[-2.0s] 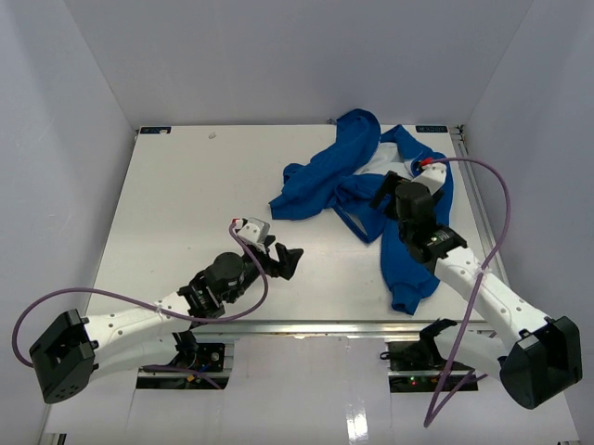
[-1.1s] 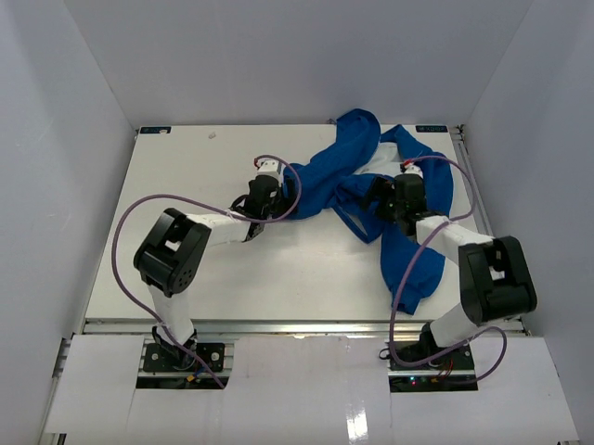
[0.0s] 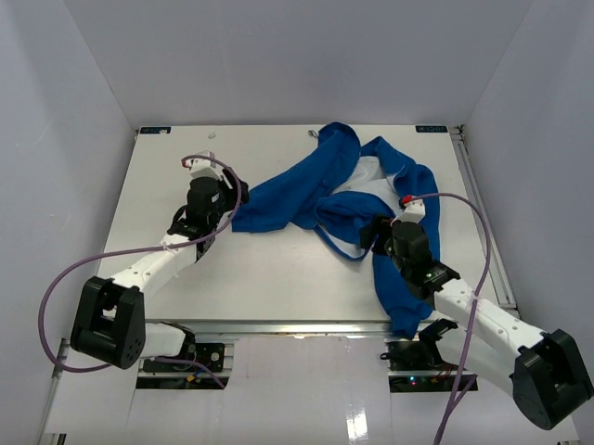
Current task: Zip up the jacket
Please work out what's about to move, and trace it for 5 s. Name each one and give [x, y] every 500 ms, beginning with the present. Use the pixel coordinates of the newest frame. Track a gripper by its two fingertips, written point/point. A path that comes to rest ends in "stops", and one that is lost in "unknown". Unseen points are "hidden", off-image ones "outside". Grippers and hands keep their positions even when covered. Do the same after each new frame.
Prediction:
robot's left gripper: [226, 191]/[247, 185] [305, 195]/[322, 203] [323, 209]/[323, 209] [322, 220]/[322, 220] [325, 228]/[325, 228] [328, 246]/[328, 246] [335, 264]/[340, 269] [339, 262]/[349, 276] [338, 240]/[349, 254] [331, 254]/[341, 262] [322, 235]/[334, 242]
robot's right gripper: [361, 229]/[380, 231] [384, 189]/[406, 194] [386, 194]/[403, 197] [389, 185]/[407, 189] [392, 186]/[411, 189] [387, 155]/[387, 155] [336, 143]/[346, 146] [367, 130]/[386, 134] [375, 194]/[383, 196] [341, 220]/[347, 221] [363, 245]/[368, 246]

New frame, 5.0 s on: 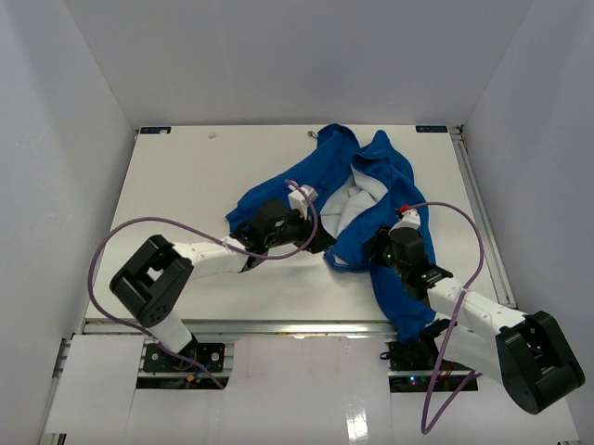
robot's left gripper: [324, 234]/[336, 241] [332, 226]/[342, 233] [337, 239]/[342, 244] [337, 243]/[340, 246] [338, 244]/[338, 244] [343, 243]/[343, 243] [344, 241]/[344, 242] [345, 241]/[345, 241] [344, 242]/[345, 242] [338, 239]/[342, 243] [315, 211]/[325, 216]
robot's right gripper: [363, 245]/[369, 246] [363, 246]/[370, 247] [362, 244]/[369, 245] [360, 245]/[368, 246] [352, 239]/[361, 239] [337, 248]/[347, 246] [340, 246]/[343, 246] [342, 246]/[343, 246] stops

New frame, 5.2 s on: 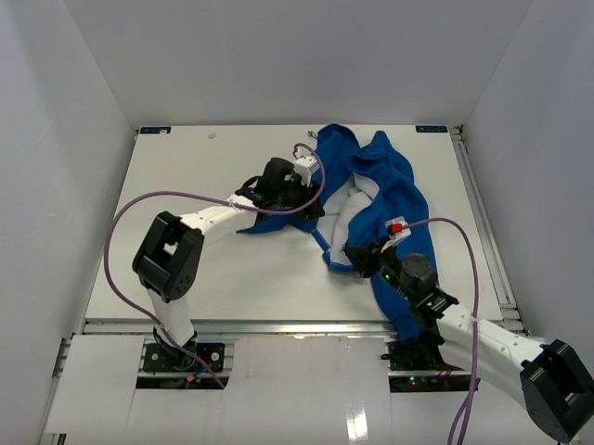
blue jacket with white lining: [356, 216] [356, 216] [356, 216] [356, 216] [356, 216] [356, 216] [356, 216] [356, 216] [356, 217] [354, 221] [348, 232]
robot's left gripper: [312, 208]/[324, 214] [300, 221]/[311, 226] [299, 222]/[311, 228] [300, 223]/[312, 228] [304, 221]/[316, 227] [305, 220]/[315, 225] [308, 222]/[313, 225] [312, 223]/[312, 223] [314, 217]/[314, 217] [315, 210]/[315, 210] [310, 228]/[310, 228]
robot's right gripper: [345, 248]/[345, 248] [346, 247]/[346, 247] [346, 247]/[346, 247] [346, 249]/[346, 249] [346, 250]/[346, 250] [346, 250]/[346, 250] [346, 250]/[346, 250] [346, 250]/[346, 250] [345, 251]/[345, 251] [336, 249]/[336, 249] [327, 250]/[327, 250]

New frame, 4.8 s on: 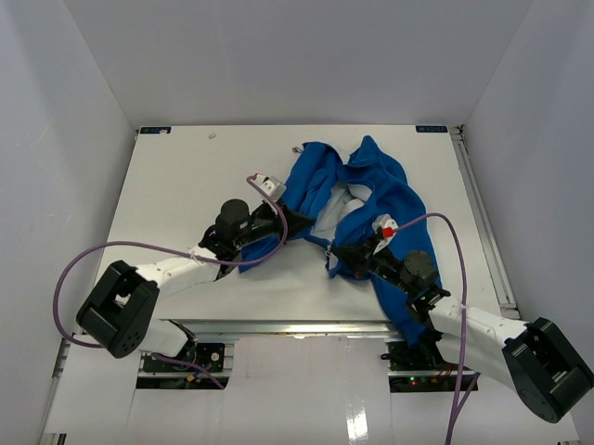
blue jacket with white lining: [350, 229] [346, 235] [344, 237] stops
robot's left gripper: [313, 221]/[313, 221] [309, 236]/[309, 236] [306, 235]/[306, 235] [301, 229]/[301, 229] [299, 228]/[299, 228] [299, 230]/[299, 230] [299, 229]/[299, 229] [299, 231]/[299, 231] stops
robot's right gripper: [331, 248]/[331, 248] [322, 251]/[322, 251] [317, 250]/[317, 250] [314, 248]/[314, 248] [311, 242]/[311, 242] [306, 240]/[306, 240] [305, 239]/[305, 239] [305, 238]/[305, 238] [303, 241]/[303, 241] stops

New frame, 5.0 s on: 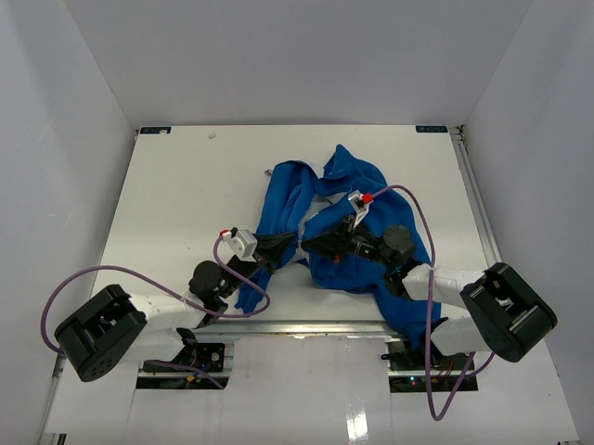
robot's left gripper: [295, 234]/[295, 234] [297, 236]/[297, 236] [299, 239]/[299, 239] [302, 242]/[302, 242] [305, 242]/[305, 243] [306, 242]/[309, 249] [309, 246]/[309, 246] [312, 245]/[312, 245] [313, 242]/[316, 249] [313, 245]/[314, 246] [313, 248]/[314, 248]
robot's right gripper: [302, 242]/[302, 242] [302, 242]/[302, 242] [304, 240]/[304, 240] [308, 241]/[308, 241] [311, 241]/[311, 241] [311, 241]/[311, 241] [313, 243]/[313, 243] [317, 241]/[317, 241] stops

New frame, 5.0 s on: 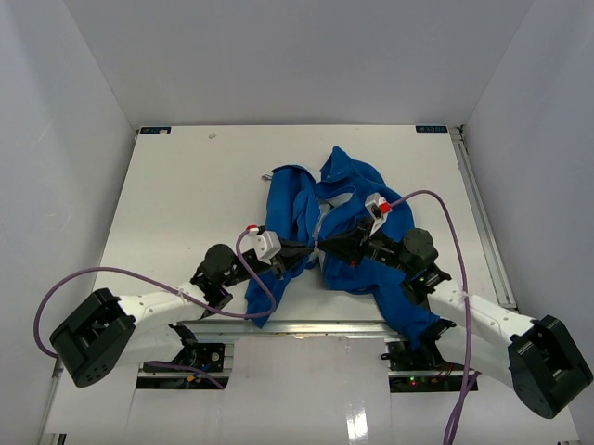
robot's left gripper: [313, 248]/[314, 248] [312, 246]/[314, 250] [312, 249]/[313, 249] [317, 243]/[317, 244] [312, 236]/[318, 247] [310, 236]/[314, 244] [312, 242]/[315, 249] [312, 241]/[314, 248] [313, 241]/[315, 248] [314, 244]/[314, 244] [315, 239]/[315, 239]

